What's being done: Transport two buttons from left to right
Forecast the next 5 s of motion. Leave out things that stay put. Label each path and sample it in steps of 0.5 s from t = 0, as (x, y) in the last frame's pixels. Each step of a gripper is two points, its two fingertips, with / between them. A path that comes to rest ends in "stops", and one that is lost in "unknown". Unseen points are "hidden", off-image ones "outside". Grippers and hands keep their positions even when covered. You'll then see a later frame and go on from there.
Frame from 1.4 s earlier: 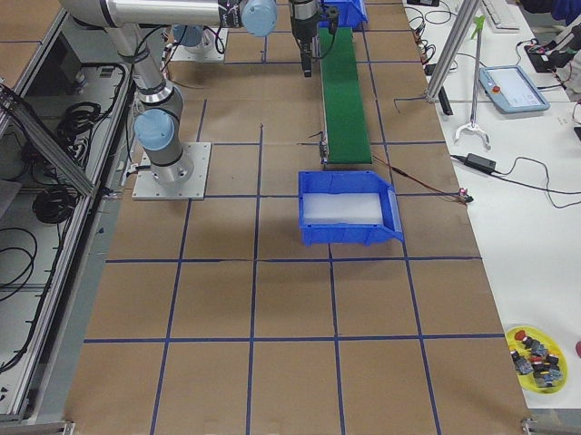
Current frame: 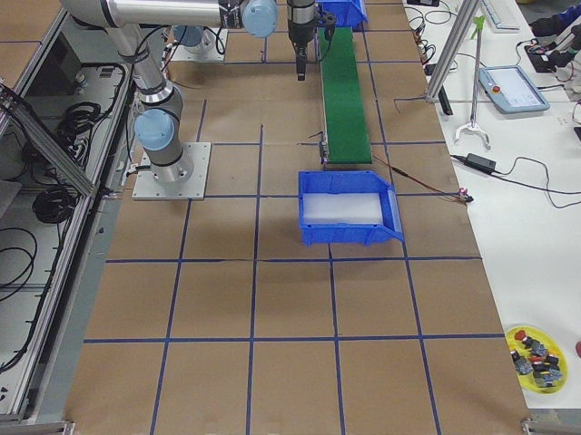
robot's left gripper: outside outside outside outside outside outside/(315, 5) (314, 4)/(314, 12) (314, 6)/(315, 14) (316, 8)/(317, 12) outside outside

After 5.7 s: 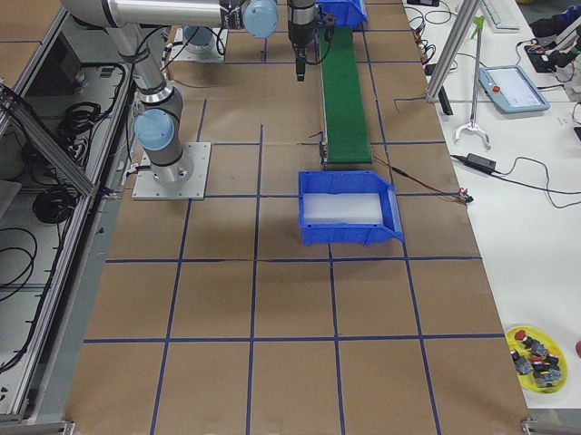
yellow-capped push button: hidden hidden hidden (336, 42) (337, 46) (337, 50) (338, 53) (338, 57) (339, 61) (339, 64) (339, 68)
robot's left gripper: outside (327, 19)/(329, 24) (333, 38)/(335, 42) (333, 37)/(336, 44) (334, 18)/(340, 29) outside/(336, 10) outside outside outside outside/(335, 0) (334, 2)/(335, 11)
robot's right gripper: (302, 63)/(301, 81) (302, 63)/(301, 81) (302, 63)/(301, 81) (302, 63)/(301, 81) (302, 63)/(301, 81) (302, 63)/(301, 80) (302, 63)/(301, 81) (302, 63)/(301, 81) (302, 63)/(301, 80) (308, 65)/(308, 83) (315, 65)/(314, 83)

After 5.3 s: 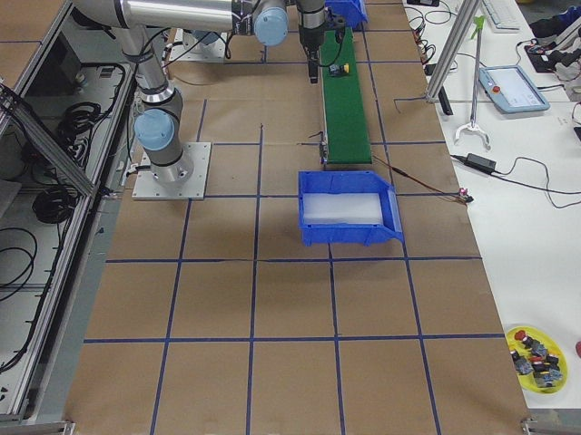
yellow-capped push button: (340, 70) (340, 73) (340, 76) (340, 79) (341, 83) (341, 87) (341, 91) (342, 94) (342, 98) (343, 101) (343, 105)
robot's left gripper: (333, 5)/(335, 14) (334, 9)/(335, 14) (335, 1)/(336, 5) outside outside outside outside/(337, 2) (335, 18)/(338, 22) (334, 30)/(337, 35) (332, 34)/(334, 39) (332, 20)/(338, 30)
robot's right gripper: (315, 65)/(314, 83) (315, 65)/(314, 83) (315, 65)/(314, 83) (315, 65)/(314, 83) (315, 66)/(314, 84) (315, 67)/(315, 85) (319, 69)/(318, 87) (331, 69)/(331, 88) (333, 75)/(333, 94) (340, 76)/(340, 95) (343, 79)/(343, 98)

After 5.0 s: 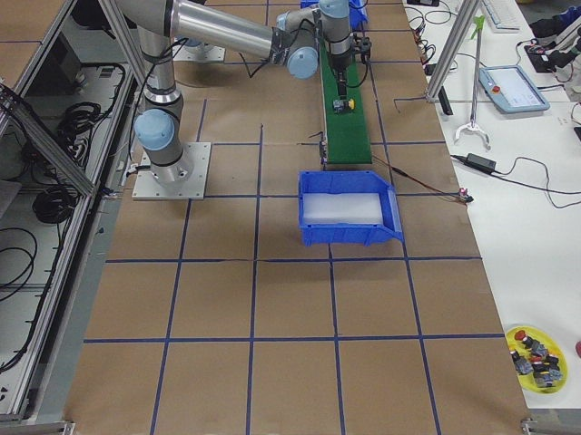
yellow-capped push button: (343, 105) (344, 109) (344, 113) (344, 117) (345, 120) (353, 119) (364, 114) (369, 130) (360, 154) (347, 180) (334, 206)
robot's left gripper: (332, 19)/(338, 30) outside/(327, 9) outside stops
robot's right gripper: (343, 80)/(343, 98) (352, 80)/(353, 99) (353, 89)/(354, 107) (346, 102)/(347, 119) (340, 108)/(341, 125) (341, 119)/(342, 127) (356, 112)/(357, 120) (361, 124)/(363, 134) (347, 168)/(351, 178) (329, 188)/(333, 199) (324, 204)/(328, 214)

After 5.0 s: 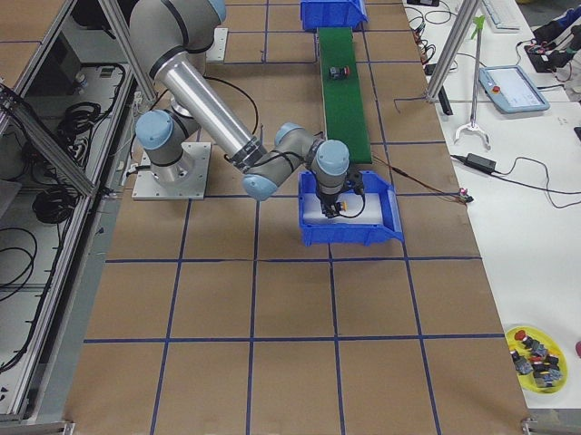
red-capped push button: (340, 72) (340, 75) (340, 79) (340, 83) (341, 87) (341, 91) (342, 95) (342, 99) (343, 104) (343, 108) (344, 112)
robot's right gripper: (324, 204)/(328, 215) (320, 207)/(324, 218) (321, 198)/(330, 221) (330, 179)/(336, 203) (356, 125)/(358, 147) (352, 75)/(350, 95) (346, 73)/(344, 91) (348, 82)/(347, 101) (350, 89)/(349, 107) (349, 94)/(348, 112) (347, 98)/(346, 116)

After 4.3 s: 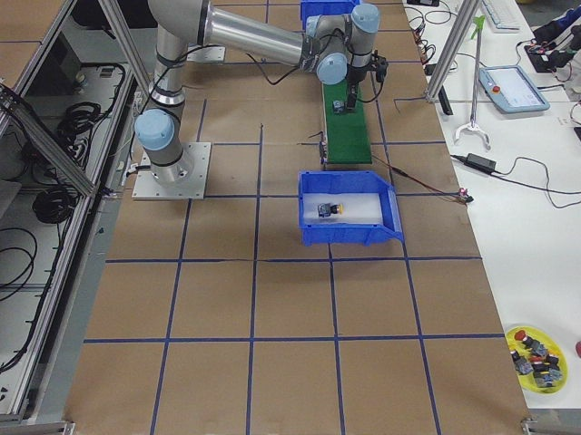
red-capped push button: (343, 106) (343, 110) (344, 115) (344, 119) (345, 122) (343, 121) (346, 133) (357, 156) (368, 179) (366, 190) (364, 201)
robot's right gripper: (349, 92)/(348, 111) (348, 96)/(347, 114) (344, 101)/(343, 119) (343, 109)/(342, 127) (345, 115)/(345, 133) (341, 122)/(341, 130) (342, 123)/(342, 131) (362, 135)/(365, 144) (364, 177)/(368, 187) (360, 197)/(364, 207) (353, 204)/(356, 214)

